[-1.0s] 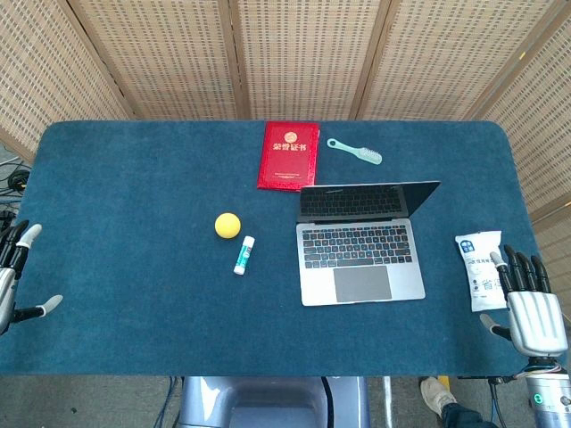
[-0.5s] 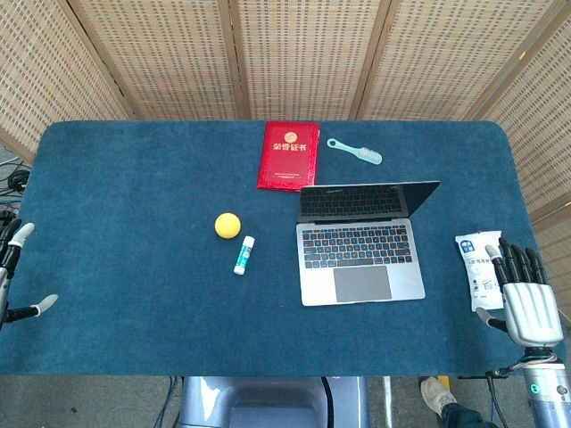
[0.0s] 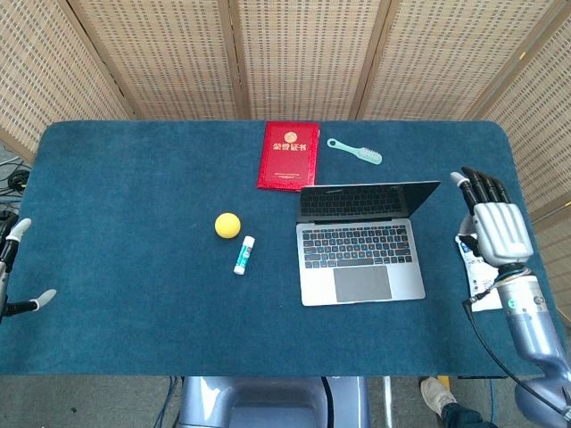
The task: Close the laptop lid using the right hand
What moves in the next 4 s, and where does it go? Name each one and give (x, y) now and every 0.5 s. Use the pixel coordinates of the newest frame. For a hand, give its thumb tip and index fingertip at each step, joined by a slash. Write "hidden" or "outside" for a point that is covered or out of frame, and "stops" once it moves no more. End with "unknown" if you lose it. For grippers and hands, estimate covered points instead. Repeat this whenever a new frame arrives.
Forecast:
silver laptop: (360, 243) (360, 243) (360, 243) (359, 258) (359, 263) stops
left robot hand: (54, 291)/(29, 220) (54, 289)/(29, 218) (57, 288)/(34, 218) (60, 289)/(38, 220) (62, 291)/(41, 221) (62, 291)/(41, 221) (63, 291)/(43, 222) stops
right robot hand: (460, 235)/(452, 174) (424, 209)/(412, 160) (410, 207)/(401, 173) (413, 225)/(402, 198) (406, 253)/(392, 232) (396, 281)/(382, 265) (395, 298)/(381, 282) (398, 304)/(384, 289) (415, 291)/(398, 262)

